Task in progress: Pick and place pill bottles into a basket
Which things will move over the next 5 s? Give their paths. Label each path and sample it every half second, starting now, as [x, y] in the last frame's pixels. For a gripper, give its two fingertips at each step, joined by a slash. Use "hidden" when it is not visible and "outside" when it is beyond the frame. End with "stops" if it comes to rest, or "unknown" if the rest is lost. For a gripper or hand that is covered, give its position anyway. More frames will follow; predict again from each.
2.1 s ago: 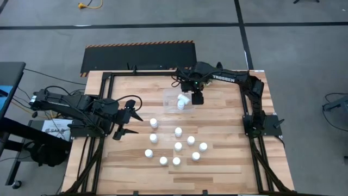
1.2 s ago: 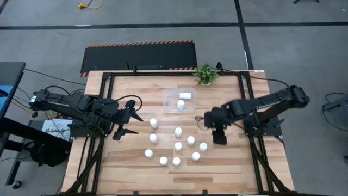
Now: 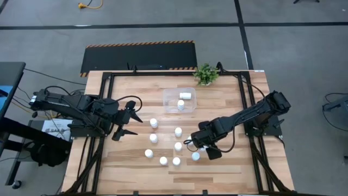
white pill bottle: [203, 147] [203, 147] [203, 147] hidden hidden hidden hidden hidden hidden [189, 100] hidden
robot's right gripper: [207, 150]/[204, 140] [207, 150]/[203, 141] [206, 149]/[202, 140] [205, 151]/[201, 142] [204, 150]/[202, 143] [205, 147]/[203, 141] [203, 133]/[201, 127] [197, 115]/[195, 109] [192, 104]/[191, 98] [190, 101]/[190, 95] [190, 107]/[189, 102]

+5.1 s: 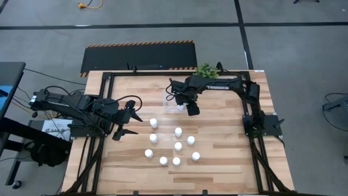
robot's left gripper: [143, 122]/[139, 133] [143, 122]/[138, 134] [142, 122]/[138, 134] [143, 122]/[138, 134] [145, 121]/[141, 133] [148, 120]/[143, 131] [149, 113]/[144, 124] [149, 109]/[146, 120] [154, 114]/[152, 124] [154, 117]/[150, 126] [155, 118]/[150, 127]
robot's right gripper: [190, 107]/[189, 103] [189, 109]/[188, 104] [190, 109]/[188, 102] [193, 106]/[191, 98] [195, 100]/[196, 90] [201, 106]/[201, 95] [196, 121]/[194, 111] [202, 109]/[201, 102] [204, 109]/[204, 102] [202, 111]/[202, 104] [202, 110]/[201, 103]

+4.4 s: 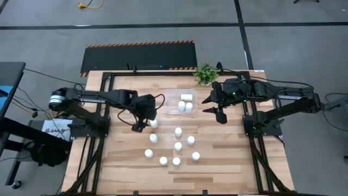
robot's left gripper: [153, 116]/[150, 126] [155, 118]/[150, 126] [157, 117]/[151, 125] [157, 117]/[151, 126] [156, 117]/[151, 126] [156, 120]/[151, 128] [157, 120]/[151, 128] [156, 121]/[152, 127] [155, 121]/[152, 126] [157, 112]/[154, 118] [165, 97]/[162, 103]

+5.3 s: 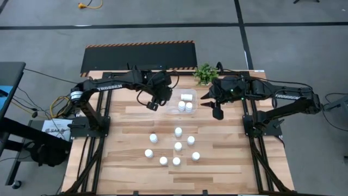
robot's left gripper: [167, 94]/[165, 99] [171, 96]/[169, 101] [174, 99]/[171, 103] [172, 104]/[170, 109] [172, 104]/[170, 109] [172, 105]/[170, 110] [172, 105]/[170, 110] [172, 103]/[169, 109] [170, 102]/[167, 109] [174, 97]/[171, 104] [171, 90]/[170, 99]

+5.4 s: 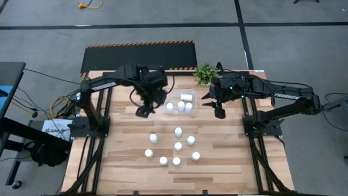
robot's left gripper: [158, 106]/[154, 114] [147, 123]/[142, 130] [131, 128]/[123, 135] [137, 130]/[129, 136] [150, 130]/[142, 136] [154, 133]/[147, 138] [157, 133]/[150, 138] stops
robot's right gripper: [202, 105]/[201, 100] [207, 119]/[205, 114] [203, 121]/[201, 116] [197, 134]/[196, 130] stops

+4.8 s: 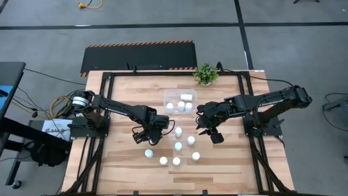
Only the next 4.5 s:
robot's left gripper: [156, 135]/[149, 140] [157, 135]/[150, 139] [155, 135]/[148, 140] [151, 141]/[144, 146] [150, 144]/[143, 150] [154, 144]/[146, 151] [156, 146]/[150, 155] [154, 147]/[148, 156] [153, 149]/[147, 158] [153, 150]/[146, 159]

